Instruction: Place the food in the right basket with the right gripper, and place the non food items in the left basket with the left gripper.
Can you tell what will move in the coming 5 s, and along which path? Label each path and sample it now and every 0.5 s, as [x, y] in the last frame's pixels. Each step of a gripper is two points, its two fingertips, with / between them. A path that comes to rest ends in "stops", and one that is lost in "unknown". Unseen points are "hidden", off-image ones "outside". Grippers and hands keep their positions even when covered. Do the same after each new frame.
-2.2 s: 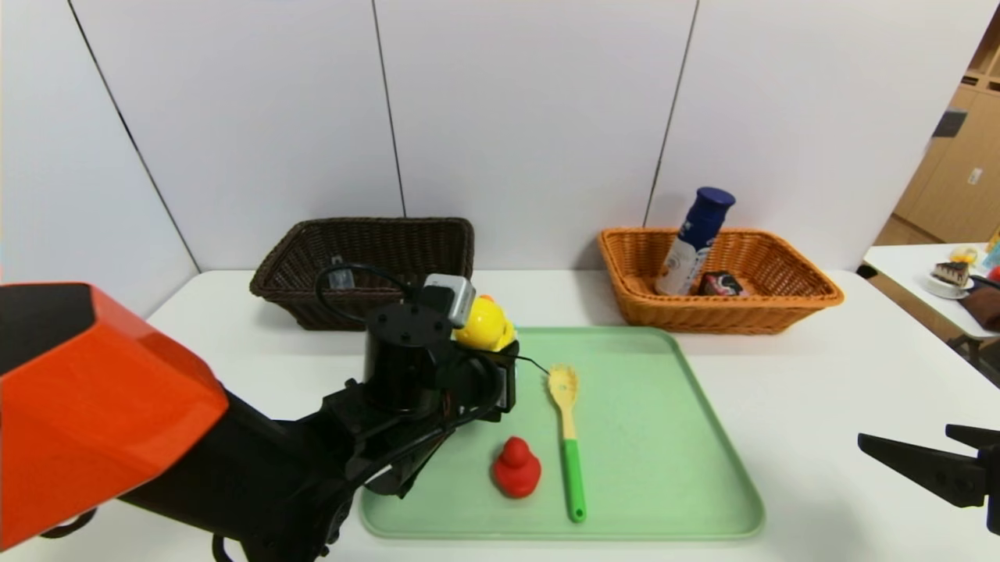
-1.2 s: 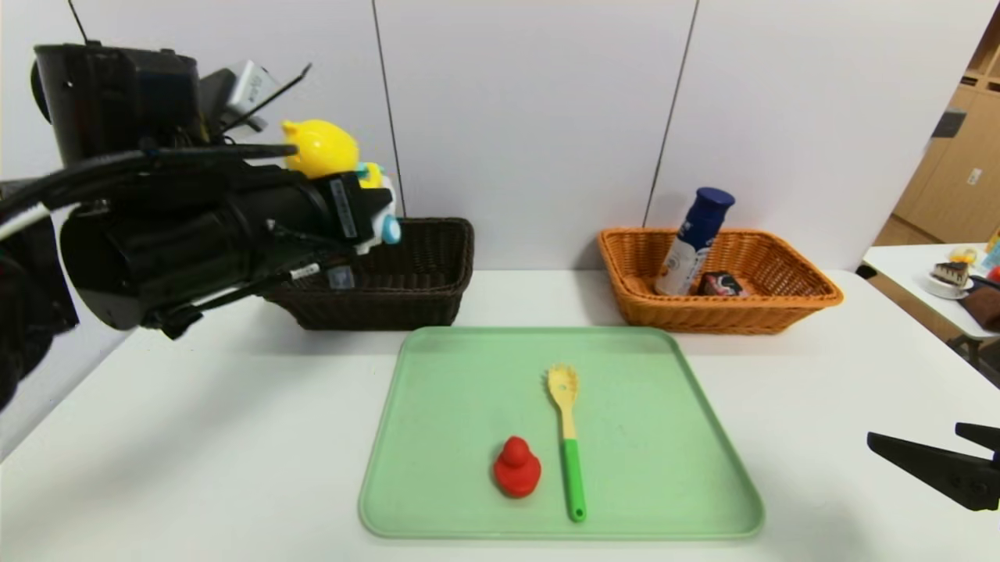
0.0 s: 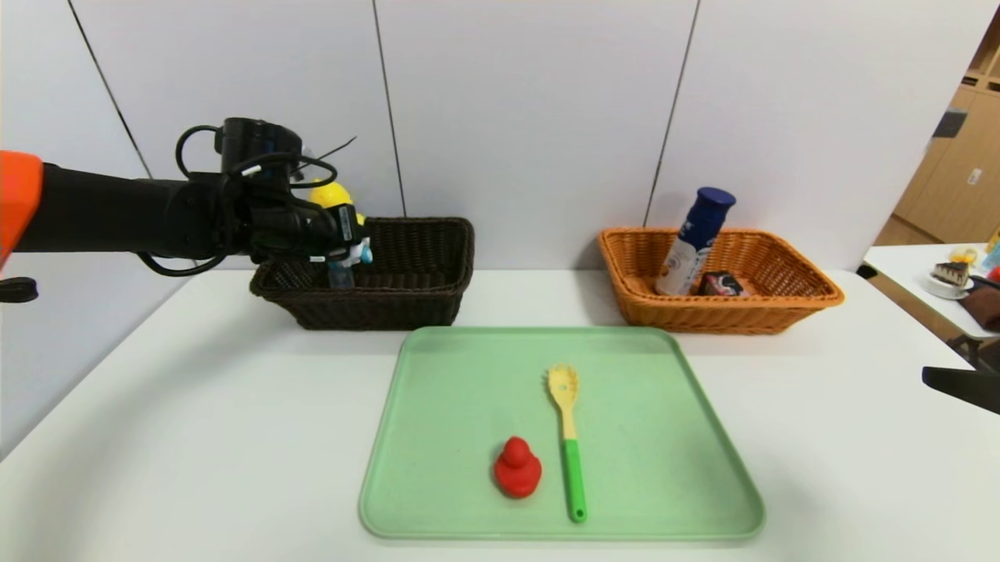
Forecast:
yellow rattle toy: [339, 220] [351, 235] [408, 266] [417, 272] [417, 272] hidden hidden hidden hidden hidden [417, 272]
robot's left gripper: [339, 241]/[363, 235] [348, 252]/[371, 246] [345, 257]/[382, 249] [308, 218]/[366, 206] [264, 304]/[356, 313] [304, 415]/[408, 453] [389, 457]/[499, 484] [451, 449]/[557, 464] [466, 465]/[564, 481] [465, 462]/[559, 479] [462, 461]/[553, 480]
robot's right gripper: [957, 383]/outside [947, 394]/outside [945, 402]/outside [970, 375]/outside [981, 395]/outside [959, 467]/outside [952, 489]/outside [960, 513]/outside [957, 519]/outside [957, 545]/outside [960, 551]/outside

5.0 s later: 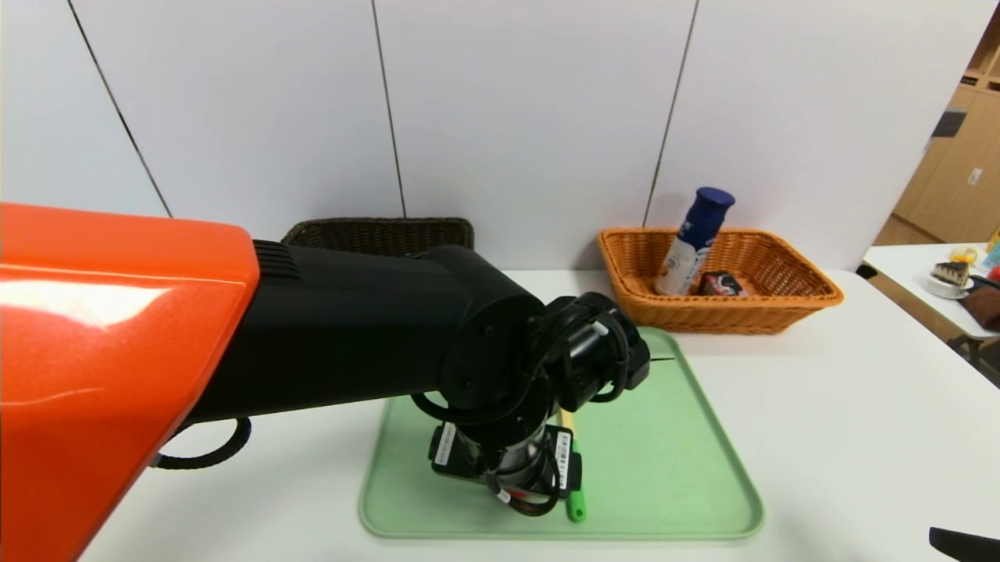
red rubber duck: [516, 468] [516, 468] [522, 471] [513, 464] [506, 415] [413, 287] [295, 228] [305, 244] [314, 259] [322, 272] [323, 277]
robot's left gripper: [462, 461]/[553, 480] [467, 456]/[557, 477] [463, 459]/[548, 481] [488, 464]/[524, 474] [502, 422]/[536, 429] [402, 281]/[435, 277] [281, 232]/[308, 226] [304, 253]/[327, 249] [312, 266]/[334, 262] [315, 271]/[336, 268] [315, 273]/[338, 269]
robot's right gripper: [960, 551]/outside [957, 558]/outside outside outside outside outside [927, 544]/[988, 545] [921, 482]/[982, 488] [908, 417]/[966, 424] [900, 397]/[962, 405] [900, 327]/[959, 342]

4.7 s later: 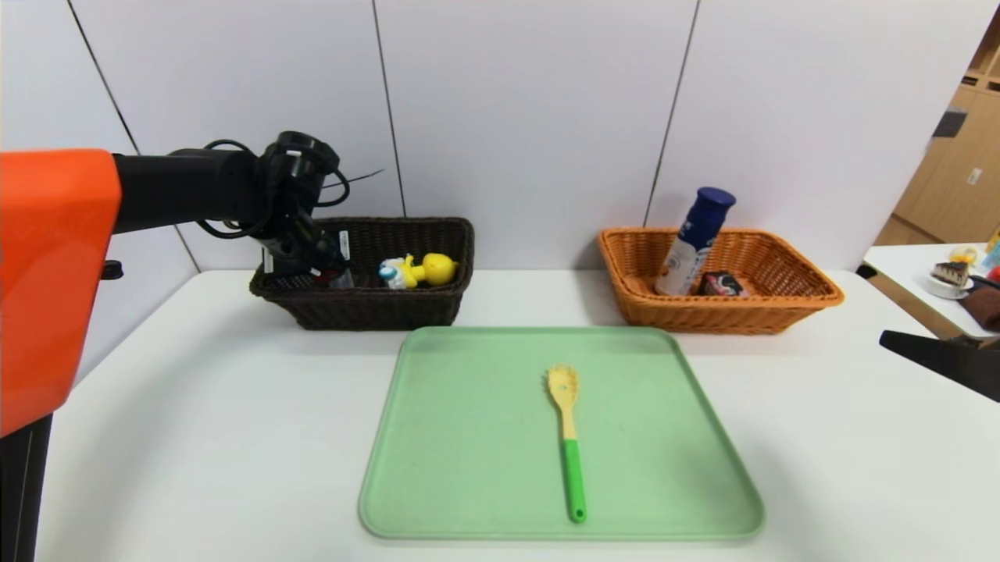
wooden pasta spoon with green handle: [569, 440] [569, 440] [569, 440] [569, 440] [569, 440] [569, 440] [569, 440] [569, 441] [554, 418] [492, 328] [430, 239]
robot's left gripper: [315, 271]/[336, 268] [308, 273]/[346, 267] [346, 240]/[405, 234] [434, 308]/[522, 313] [482, 381]/[573, 385] [518, 420]/[609, 432] [526, 430]/[614, 445] [545, 439]/[599, 448] [568, 443]/[573, 444] [576, 389]/[581, 389] [477, 237]/[482, 236]
robot's right gripper: [908, 351]/[967, 363] [895, 333]/[955, 347] [891, 337]/[952, 354] [884, 348]/[946, 364] [873, 379]/[936, 392] [865, 404]/[930, 416] [865, 415]/[930, 426] [872, 422]/[936, 431] [880, 427]/[943, 435] [883, 440]/[946, 447] [881, 430]/[943, 441]

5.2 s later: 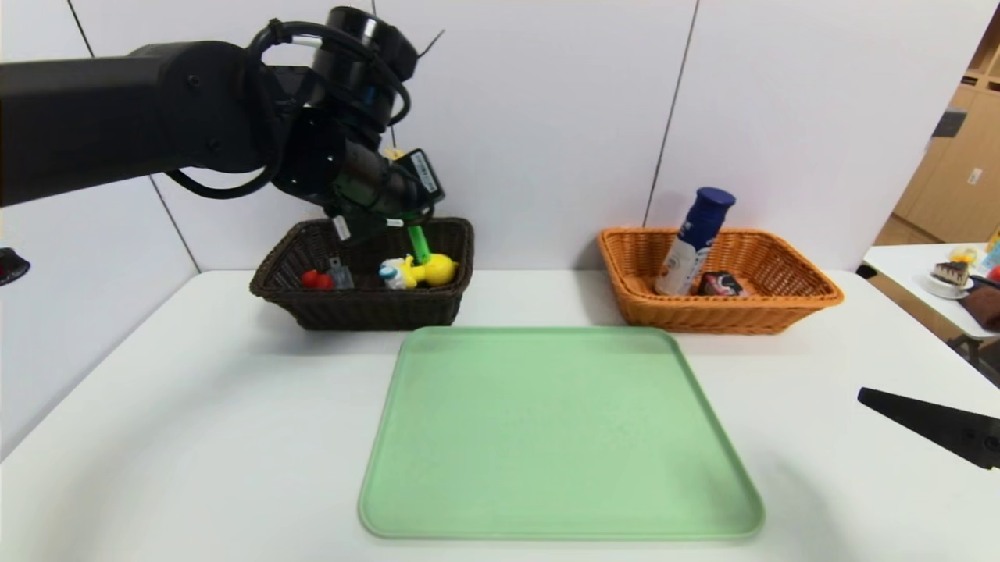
wooden pasta spoon with green handle: [405, 203] [343, 221] [331, 254] [355, 283] stops
robot's left gripper: [417, 216]/[421, 214] [338, 229]/[342, 227] [331, 254]/[339, 249] [315, 259]/[352, 236] [294, 200]/[361, 168] [92, 200]/[203, 152] outside outside outside outside outside
robot's right gripper: [884, 410]/[944, 426] [895, 380]/[950, 405] [899, 381]/[953, 406] [901, 386]/[954, 410] [912, 369]/[967, 363] [990, 234]/outside outside outside outside outside outside

